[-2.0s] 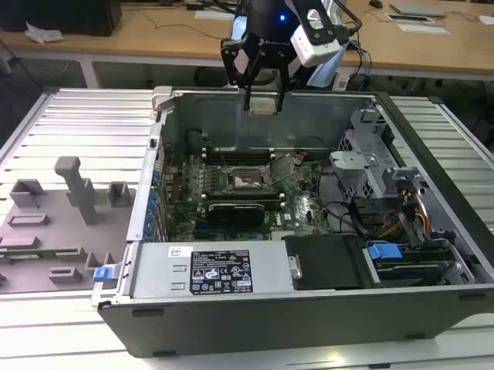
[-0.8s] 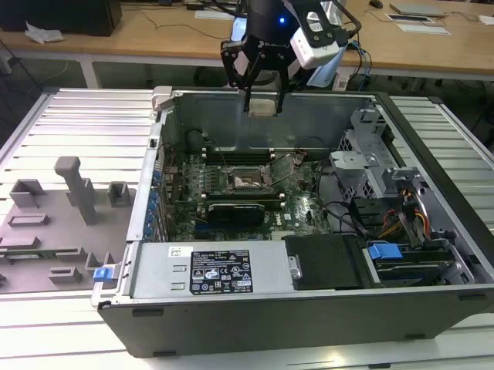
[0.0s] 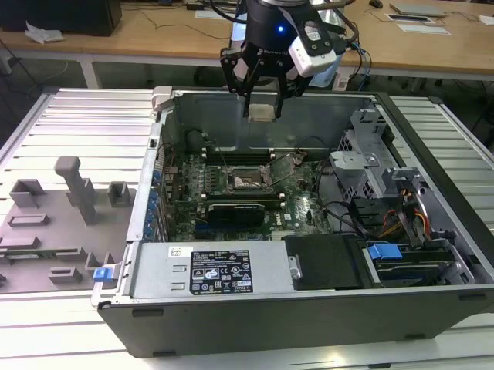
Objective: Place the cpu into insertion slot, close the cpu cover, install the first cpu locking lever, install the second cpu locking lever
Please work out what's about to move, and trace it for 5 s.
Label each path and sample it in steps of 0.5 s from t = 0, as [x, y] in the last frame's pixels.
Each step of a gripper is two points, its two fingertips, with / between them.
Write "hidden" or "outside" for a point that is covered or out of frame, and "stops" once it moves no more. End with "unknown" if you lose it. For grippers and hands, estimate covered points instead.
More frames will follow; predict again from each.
silver square CPU chip: [262, 113] [262, 114] [262, 116] [261, 117] [261, 118] [261, 119] [260, 125] [259, 128] [259, 130] stops
gripper: [275, 115]/[248, 114] [274, 118]/[248, 117] [274, 119]/[248, 118] [274, 120]/[247, 119] [274, 121]/[247, 120] [273, 123]/[247, 122] [273, 127]/[247, 126] [272, 132]/[246, 131] [272, 134]/[247, 131] [273, 136]/[248, 132] [274, 138]/[249, 133]

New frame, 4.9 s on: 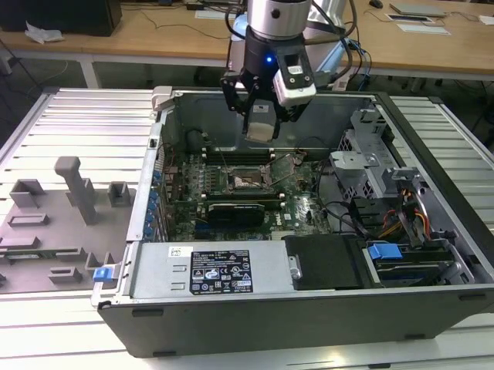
silver square CPU chip: [260, 133] [260, 134] [260, 135] [261, 136] [261, 137] [261, 137] [262, 138] [262, 140] [262, 141] stops
gripper: [273, 137]/[248, 132] [274, 139]/[250, 133] [274, 141]/[251, 133] [274, 142]/[252, 133] [275, 144]/[253, 134] [275, 145]/[254, 134] [275, 146]/[255, 134] [274, 148]/[257, 135] [274, 150]/[259, 136] stops

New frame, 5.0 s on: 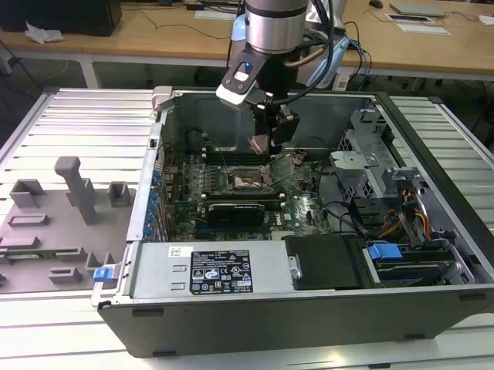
silver square CPU chip: [263, 144] [263, 146] [263, 149] [261, 152] [260, 155] [258, 159] [256, 162] [255, 165] [254, 167] stops
gripper: [272, 154]/[262, 138] [271, 156]/[263, 139] [270, 160]/[264, 143] [267, 164]/[262, 148] [264, 167]/[260, 151] [261, 171]/[258, 154] [259, 174]/[256, 158] [257, 178]/[254, 161] [255, 180]/[252, 164] stops

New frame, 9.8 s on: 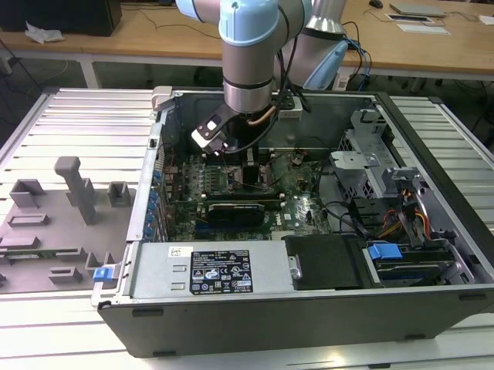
gripper: [249, 188]/[247, 170] [249, 189]/[247, 170] [249, 189]/[247, 170] [250, 187]/[248, 169] [250, 187]/[248, 169] [249, 181]/[248, 176] stops

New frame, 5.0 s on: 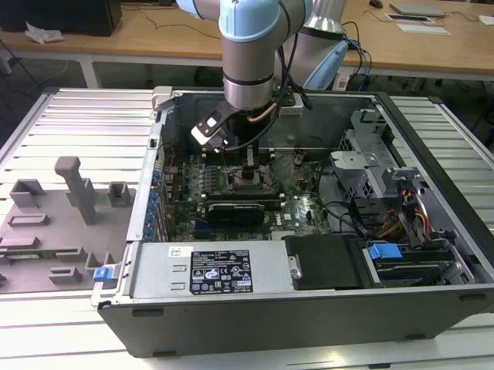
gripper: [248, 178]/[248, 177] [248, 178]/[248, 178] [248, 177]/[248, 176] [249, 173]/[249, 173] [250, 166]/[250, 166] [251, 162]/[251, 162] [251, 162]/[251, 162] [251, 162]/[251, 162] [253, 162]/[253, 162] [257, 162]/[257, 162] [262, 162]/[262, 162]

